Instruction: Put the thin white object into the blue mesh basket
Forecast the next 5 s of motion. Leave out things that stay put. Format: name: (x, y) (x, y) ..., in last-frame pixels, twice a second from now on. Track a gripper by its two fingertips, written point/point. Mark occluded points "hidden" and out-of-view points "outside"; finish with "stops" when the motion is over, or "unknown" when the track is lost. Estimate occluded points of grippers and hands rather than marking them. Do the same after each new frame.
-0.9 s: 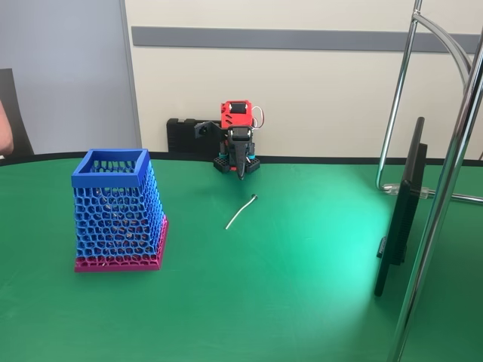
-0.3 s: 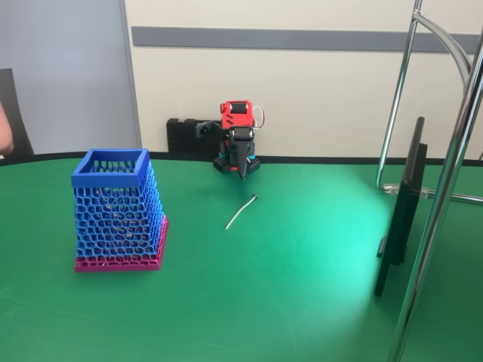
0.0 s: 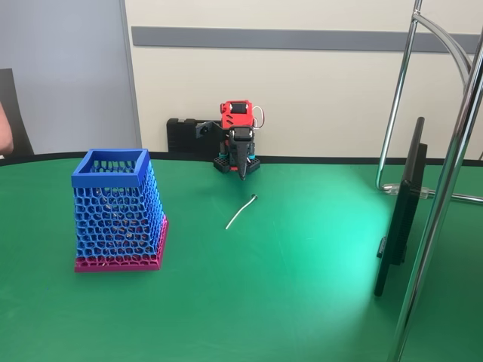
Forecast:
gripper: (242, 181)/(242, 181) (242, 181)/(242, 181) (242, 181)/(242, 181) (243, 182)/(243, 182) (242, 181)/(242, 181) (247, 182)/(247, 182) (242, 185)/(243, 185) (242, 193)/(249, 195) (245, 196)/(253, 199) (247, 197)/(255, 200) (248, 199)/(256, 201)

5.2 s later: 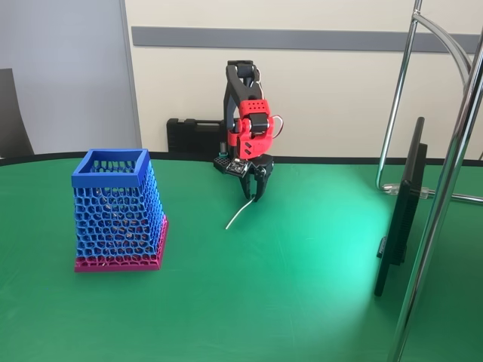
thin white cable: (241, 211) (237, 210) (236, 192) (206, 159) (162, 133) (129, 149) (123, 180) (122, 214) (122, 221) stops
gripper: (249, 199)/(255, 201) (249, 198)/(250, 199) (256, 192)/(257, 193) (239, 155)/(239, 155) (178, 130)/(177, 129) (136, 141)/(135, 140) (101, 134)/(89, 124) (108, 121)/(99, 110) (167, 121)/(163, 112) (214, 158)/(213, 154) (231, 182)/(231, 182)

